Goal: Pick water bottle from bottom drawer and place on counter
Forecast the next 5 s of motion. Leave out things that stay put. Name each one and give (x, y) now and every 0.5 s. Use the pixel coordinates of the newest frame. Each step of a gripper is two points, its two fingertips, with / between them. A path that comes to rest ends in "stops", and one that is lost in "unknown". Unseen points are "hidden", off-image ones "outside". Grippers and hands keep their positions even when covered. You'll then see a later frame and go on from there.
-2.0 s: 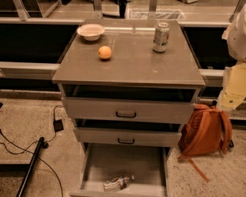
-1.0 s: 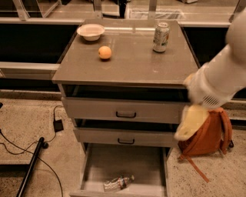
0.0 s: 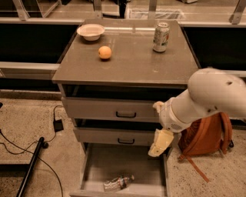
robot gripper: (152, 154)/(153, 106) (146, 163)/(146, 116) (141, 171)/(138, 127) (137, 177)/(133, 136) (138, 180)/(132, 142) (141, 186)/(132, 151) (140, 188)/(130, 153) (132, 185)/(125, 160) (127, 185)/(124, 164) (125, 187)/(123, 168) (124, 187)/(121, 174)

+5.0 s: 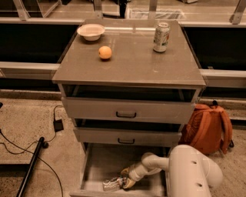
clear plastic water bottle: (117, 183) (118, 182) (125, 180) (135, 176) (153, 168) (177, 143) (196, 125) (194, 124) (183, 113) (170, 93) (169, 74)
robot gripper: (124, 187)/(121, 174) (124, 187)/(122, 174) (132, 185)/(130, 172) (144, 184)/(141, 168) (163, 176)/(158, 159) (186, 153)/(184, 136) (206, 137)/(206, 119) (205, 136)/(204, 118) (194, 124)/(194, 105) (182, 103)/(184, 85) (180, 84)/(182, 68)

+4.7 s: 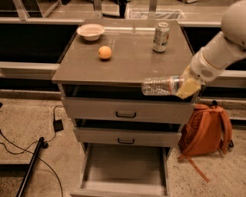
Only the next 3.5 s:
clear plastic water bottle: (166, 86) (170, 68) (168, 60) (165, 57) (163, 60) (163, 61) stops
robot gripper: (178, 95)/(180, 78) (180, 79)/(183, 64) (175, 71)/(180, 57) (169, 69)/(175, 56) (165, 71)/(172, 58) (167, 73)/(177, 56) (169, 75)/(182, 53) (170, 76)/(185, 51)

